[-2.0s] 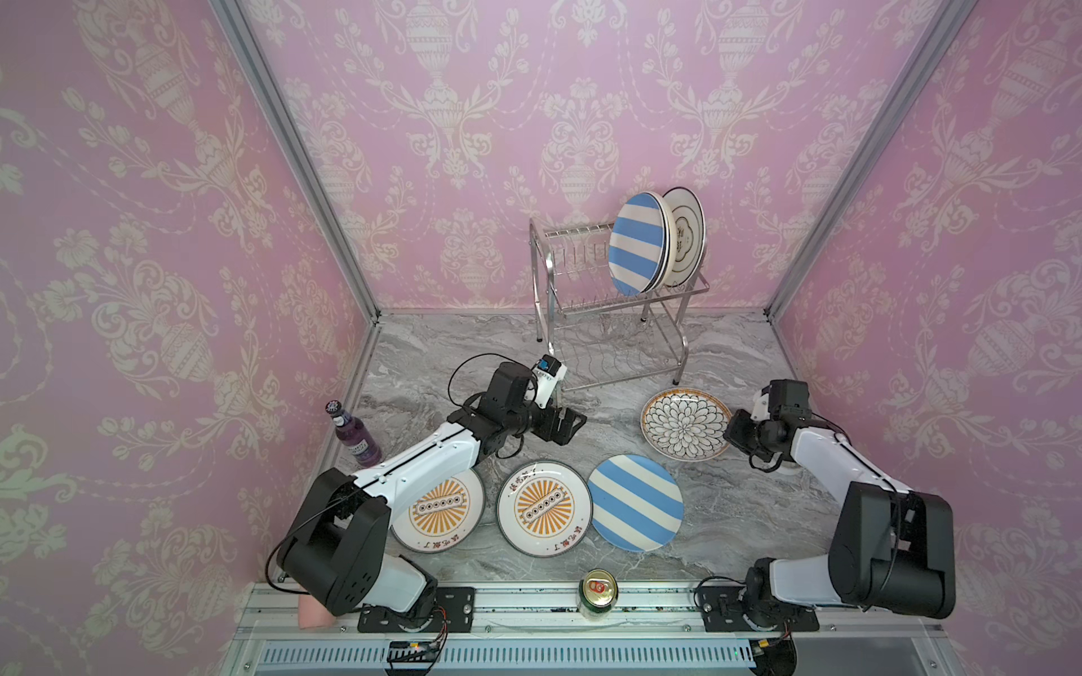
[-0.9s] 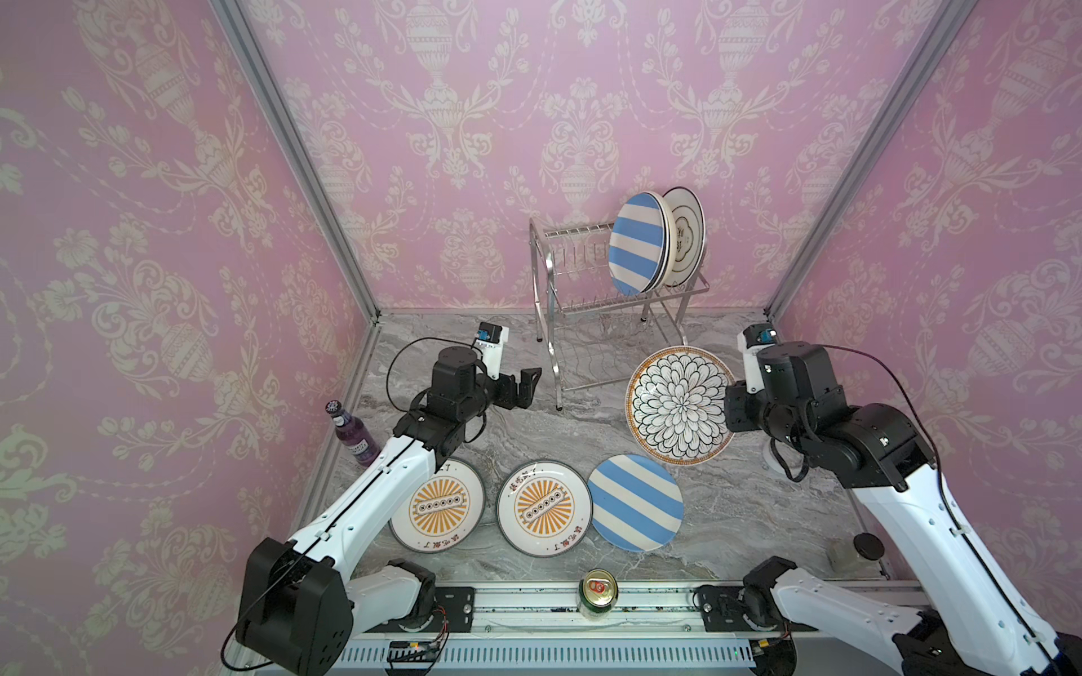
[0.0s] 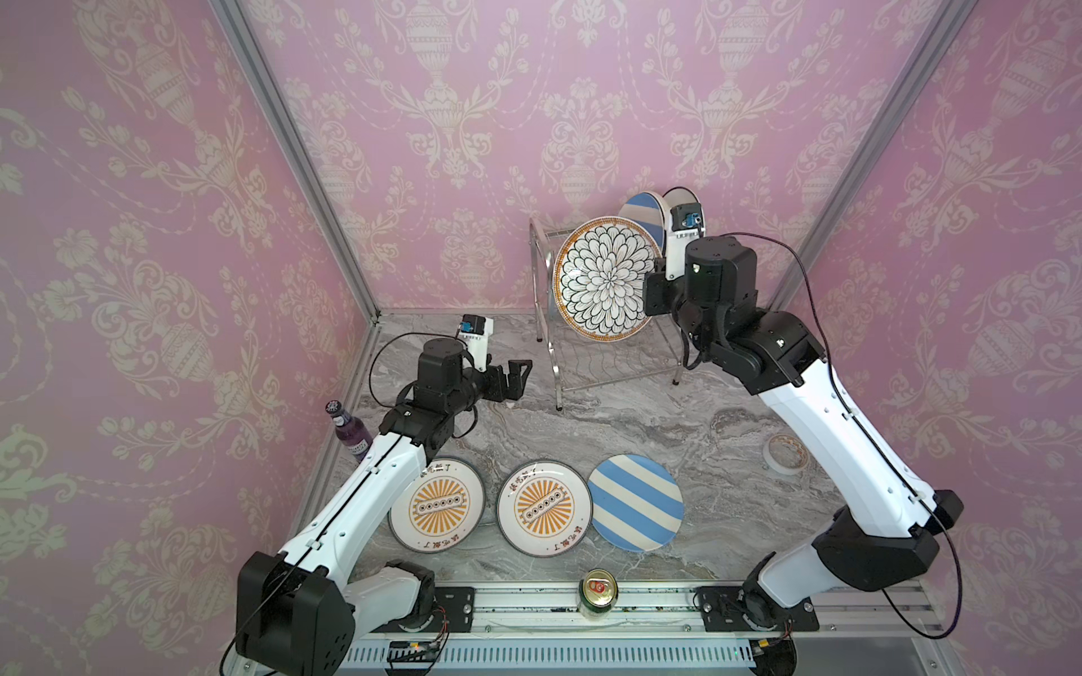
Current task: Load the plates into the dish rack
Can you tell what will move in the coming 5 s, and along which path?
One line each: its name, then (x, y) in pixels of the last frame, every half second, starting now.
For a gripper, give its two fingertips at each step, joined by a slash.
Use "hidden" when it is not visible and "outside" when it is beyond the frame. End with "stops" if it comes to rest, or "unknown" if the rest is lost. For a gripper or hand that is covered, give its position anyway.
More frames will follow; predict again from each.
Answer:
floral plate with orange rim: (609, 279) (612, 227) (614, 221) (617, 230) (619, 242) stops
robot's left gripper: (491, 358)/(530, 364) (500, 358)/(538, 365) (502, 359)/(539, 366) (498, 361)/(535, 368) (498, 362)/(535, 368) (496, 362)/(533, 368) (494, 361)/(531, 367) (494, 362)/(531, 367) (494, 365)/(531, 370) (496, 358)/(533, 364) (518, 369)/(554, 378)
robot's right gripper: (658, 260)/(661, 260) (649, 209)/(653, 209) (624, 202)/(627, 201) (639, 198)/(642, 196) (633, 218)/(636, 217) (635, 218)/(637, 217) (632, 216)/(638, 213) (624, 217)/(644, 211) (613, 233)/(646, 221) (639, 261)/(687, 249) (680, 432)/(717, 432)

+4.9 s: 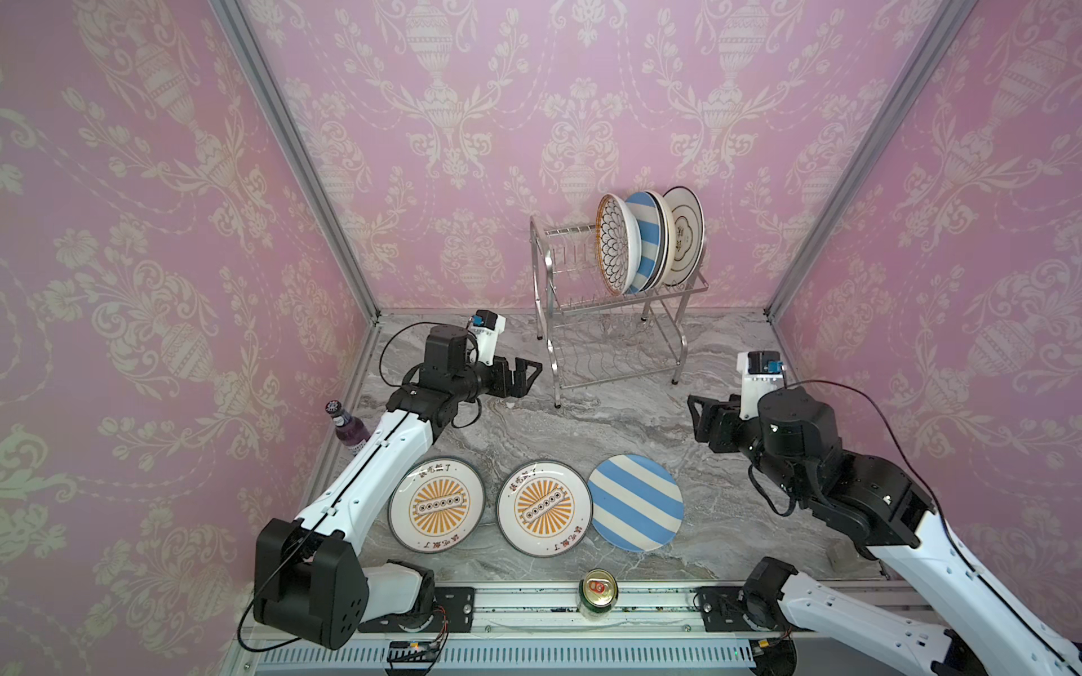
robot's left gripper: (506, 362)/(541, 368) (527, 411)/(564, 421) (536, 427)/(572, 437) (535, 428)/(571, 438) (540, 439)/(576, 449) (553, 456)/(587, 468) (566, 432)/(600, 447) (581, 452)/(613, 470) (589, 456)/(620, 473) (597, 460)/(627, 478) (603, 458)/(632, 476)
robot's right gripper: (687, 398)/(727, 397) (680, 494)/(711, 498) (674, 505)/(704, 513) (667, 508)/(696, 519) (666, 509)/(694, 523) (664, 514)/(686, 528) (658, 508)/(677, 521) (660, 507)/(677, 520) (662, 505)/(676, 518) (664, 496)/(674, 506) (666, 494)/(672, 501)

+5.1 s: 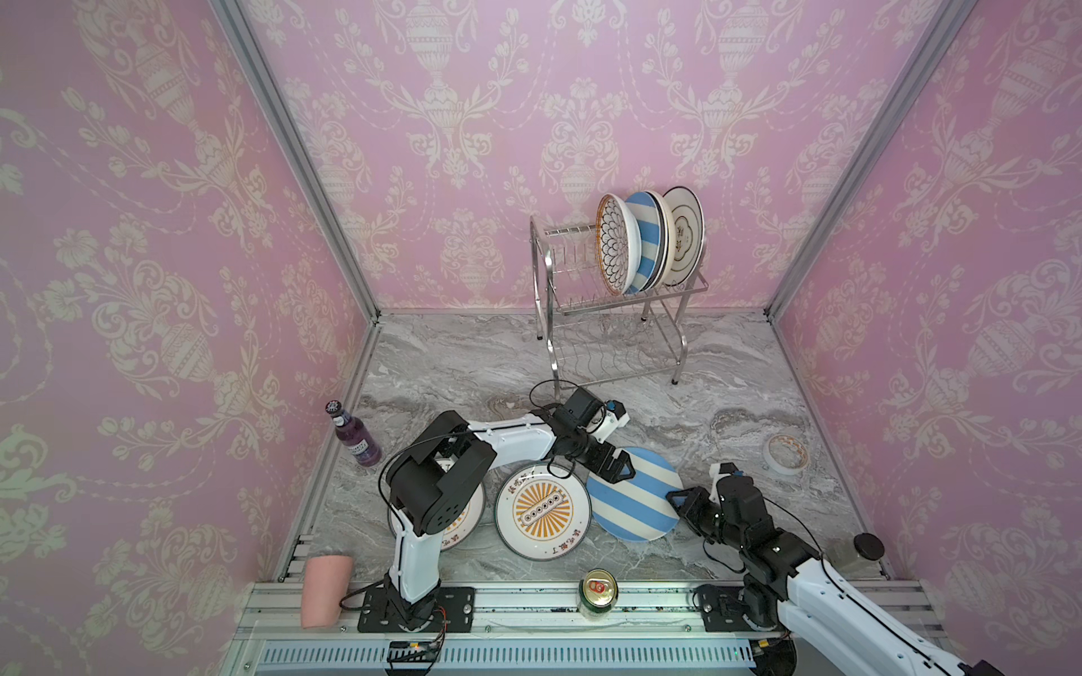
blue and white striped plate: (636, 493) (636, 485) (653, 473) (667, 425) (643, 345) (605, 282) (598, 239) (597, 218) (604, 227) (605, 240) (605, 242)
robot's left gripper: (604, 458)/(633, 475) (603, 452)/(633, 468) (611, 420)/(643, 438) (565, 370)/(601, 383) (514, 356)/(551, 361) (497, 364)/(535, 366) (499, 371)/(536, 371) stops
robot's right gripper: (667, 496)/(673, 502) (670, 482)/(672, 484) (682, 470)/(683, 471) (719, 407)/(721, 407) (672, 322)/(674, 321) (639, 264)/(641, 264) (623, 225)/(625, 224) (615, 209)/(617, 209) (618, 215)/(621, 215) (618, 223)/(620, 222) (617, 224)/(619, 224)

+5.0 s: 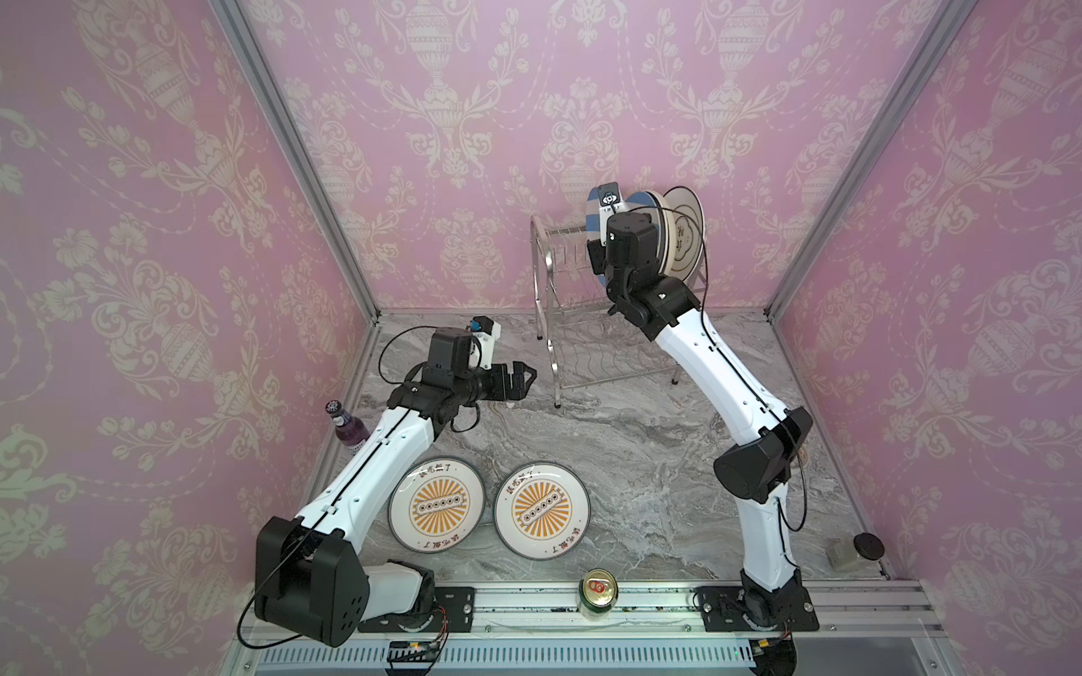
robot's left gripper: (497, 374)/(534, 374) (495, 373)/(533, 373) (495, 373)/(533, 373) (495, 373)/(533, 373) (495, 375)/(532, 375) (495, 375)/(532, 375) (491, 374)/(529, 374) (481, 392)/(521, 391) (477, 446)/(517, 441) (474, 465)/(514, 459) (475, 479)/(514, 471)
robot's right gripper: (617, 224)/(619, 224) (608, 230)/(619, 227) (598, 233)/(621, 227) (605, 227)/(631, 220) (628, 217)/(656, 211) (612, 225)/(646, 216) (625, 237)/(671, 226) (653, 376)/(691, 365) (626, 490)/(653, 483) (605, 511)/(631, 503) (590, 514)/(613, 506)

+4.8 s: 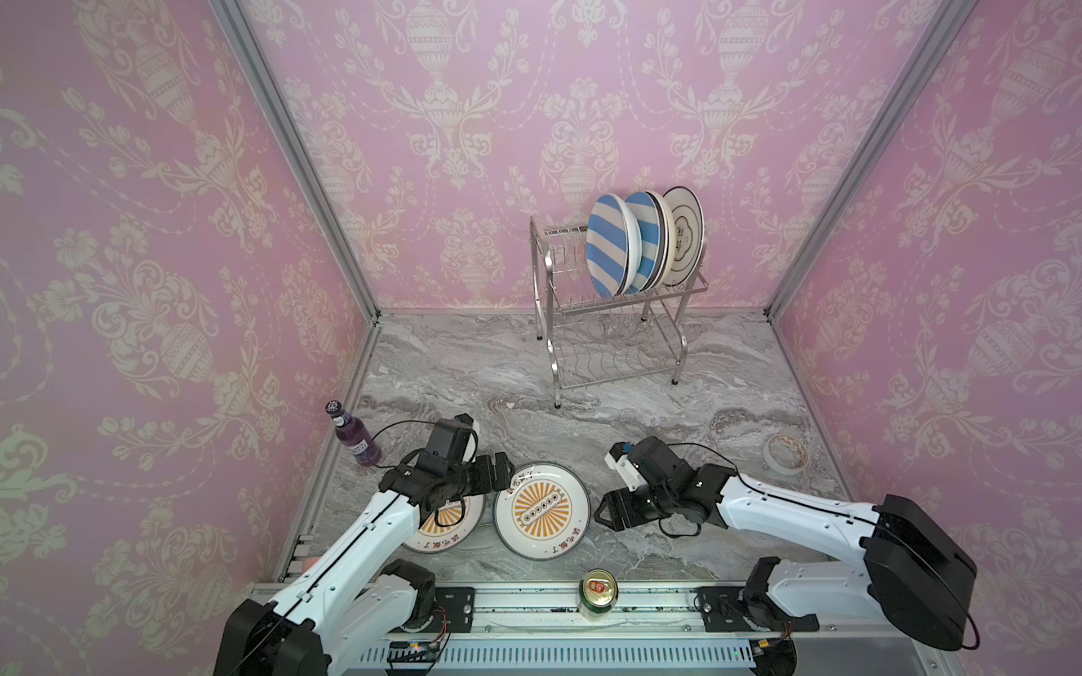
white plate with orange sunburst: (541, 510) (541, 510) (541, 510) (540, 510) (539, 510) (538, 510) (538, 510) (559, 499) (612, 472) (653, 406) (629, 319)
robot's left gripper: (474, 478)/(513, 470) (476, 482)/(515, 473) (484, 486)/(521, 476) (489, 488)/(527, 480) (488, 478)/(527, 471) (500, 480)/(539, 478) (503, 474)/(541, 473) (506, 465)/(543, 464) (516, 421)/(554, 423) (514, 391)/(552, 391) (500, 373)/(537, 370)
robot's right gripper: (595, 518)/(619, 511) (591, 512)/(615, 506) (572, 505)/(591, 501) (563, 501)/(580, 498) (562, 499)/(577, 497) (563, 498)/(576, 496) (569, 496)/(575, 495) (582, 489)/(585, 489) (644, 460)/(647, 460) (689, 387)/(692, 387) (671, 300)/(674, 299)

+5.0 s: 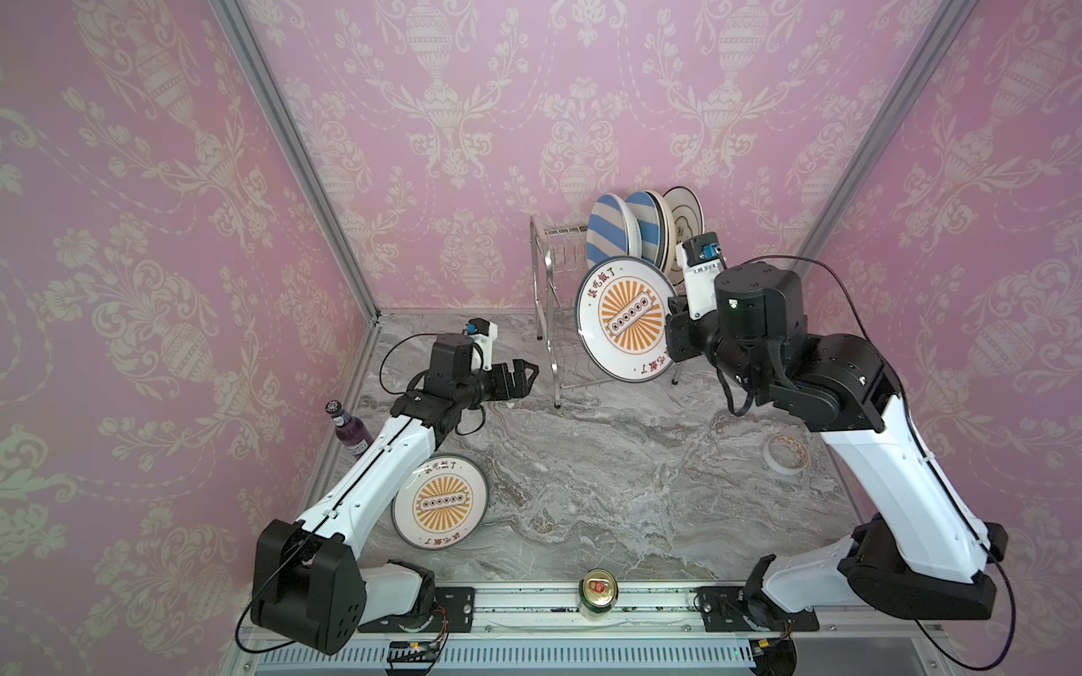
white plate with orange sunburst: (629, 319) (599, 242) (594, 222) (591, 225) (592, 236) (595, 241) stops
robot's left gripper: (500, 373)/(537, 370) (505, 380)/(539, 377) (503, 386)/(537, 381) (501, 388)/(535, 382) (504, 401)/(536, 392) (504, 401)/(535, 393) (502, 399)/(534, 392) (499, 401)/(532, 393) (489, 396)/(523, 388) (472, 389)/(508, 381) (454, 384)/(495, 377)
robot's right gripper: (671, 300)/(674, 299) (637, 234)/(640, 233) (610, 216)/(613, 216) (619, 215)/(622, 215) (604, 230)/(607, 229) (611, 229)/(613, 228) (608, 233)/(610, 232) (612, 230)/(620, 229) (600, 230)/(622, 227) (597, 232)/(630, 225) (604, 268)/(646, 255)

